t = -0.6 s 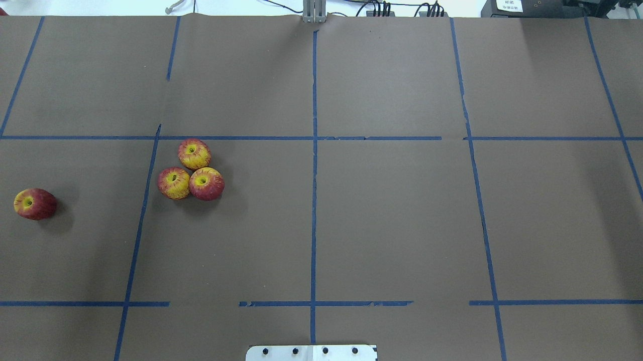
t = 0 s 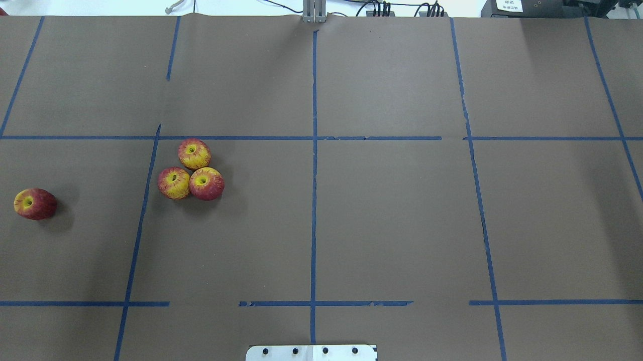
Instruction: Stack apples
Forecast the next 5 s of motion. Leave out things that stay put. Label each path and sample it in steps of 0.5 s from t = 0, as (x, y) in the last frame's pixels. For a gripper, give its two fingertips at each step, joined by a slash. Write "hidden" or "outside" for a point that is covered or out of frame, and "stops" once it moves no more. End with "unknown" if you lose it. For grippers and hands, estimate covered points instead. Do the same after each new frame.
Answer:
red-yellow apple: (35, 205) (35, 205) (35, 205) (35, 205) (35, 205) (35, 205) (37, 204) (79, 182) (148, 156) (174, 161) (181, 162)
black gripper: outside outside outside (47, 188)/(45, 180) (51, 195)/(49, 187) (55, 203)/(53, 194) (58, 206)/(56, 197) (96, 182)/(94, 173) (164, 152)/(163, 143) (190, 157)/(189, 148) (197, 158)/(196, 149)

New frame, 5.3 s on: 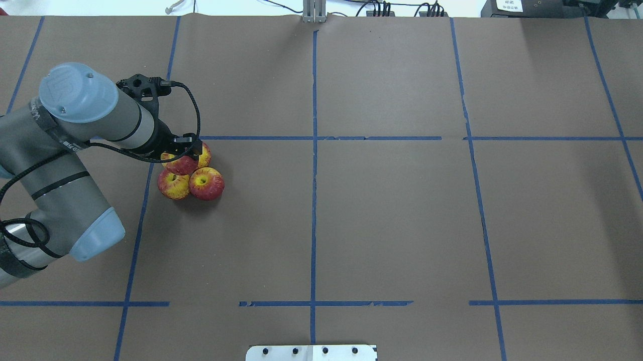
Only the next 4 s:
black gripper: (197, 156)/(196, 147) (203, 164)/(201, 155) (152, 145)/(152, 136) (92, 120)/(93, 113) (32, 96)/(34, 89) outside outside outside outside

